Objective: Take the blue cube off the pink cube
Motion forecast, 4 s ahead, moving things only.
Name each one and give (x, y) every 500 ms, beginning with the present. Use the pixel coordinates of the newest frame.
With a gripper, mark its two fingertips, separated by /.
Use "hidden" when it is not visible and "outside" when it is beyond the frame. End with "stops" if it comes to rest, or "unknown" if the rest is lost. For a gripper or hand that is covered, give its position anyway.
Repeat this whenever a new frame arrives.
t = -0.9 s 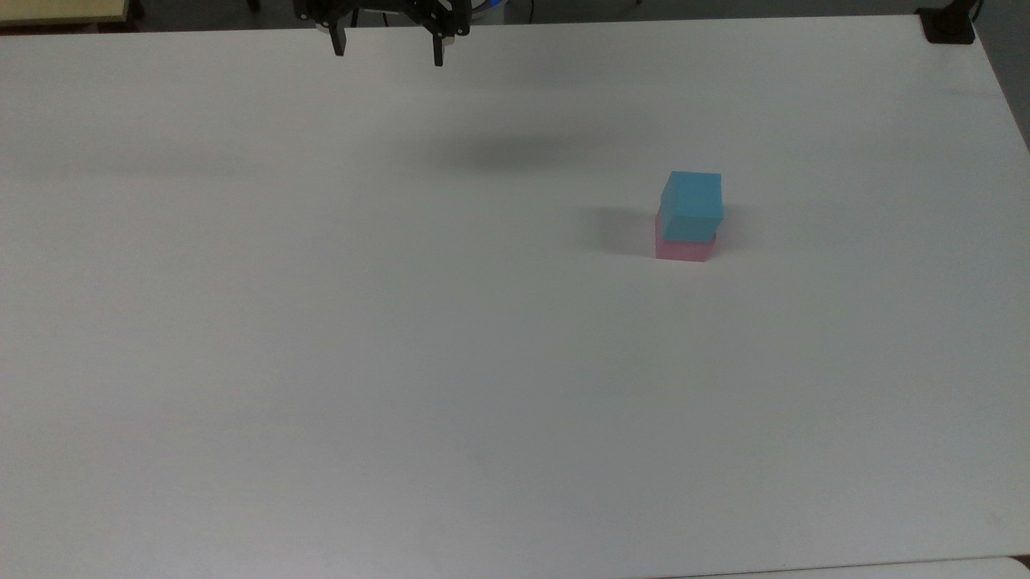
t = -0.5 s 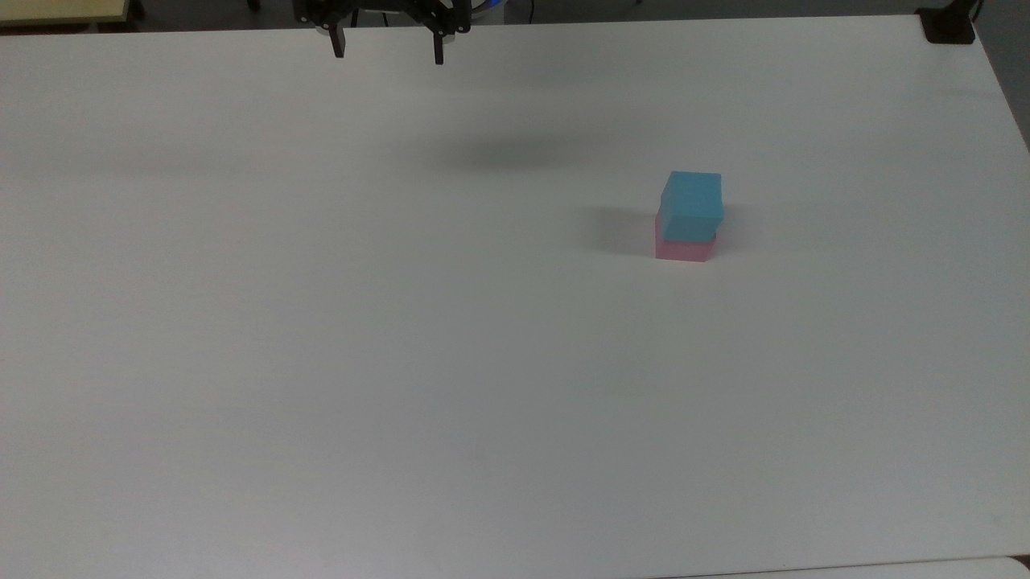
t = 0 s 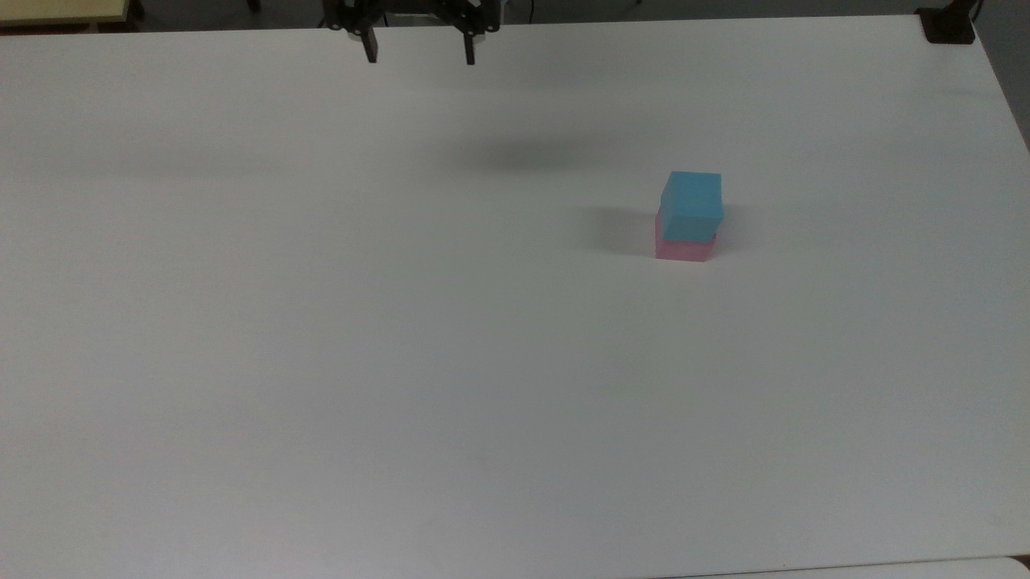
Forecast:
blue cube: (692, 206) (692, 206) (692, 206) (692, 206) (692, 206) (667, 215) (551, 245) (505, 278) (505, 278)
gripper: (380, 50)/(472, 57) (551, 69)/(640, 79) (649, 145)/(724, 154) (658, 183)/(728, 193) (664, 184)/(732, 192) (655, 198)/(700, 201) (521, 228)/(566, 231) (465, 247)/(535, 255) (452, 137)/(535, 149)

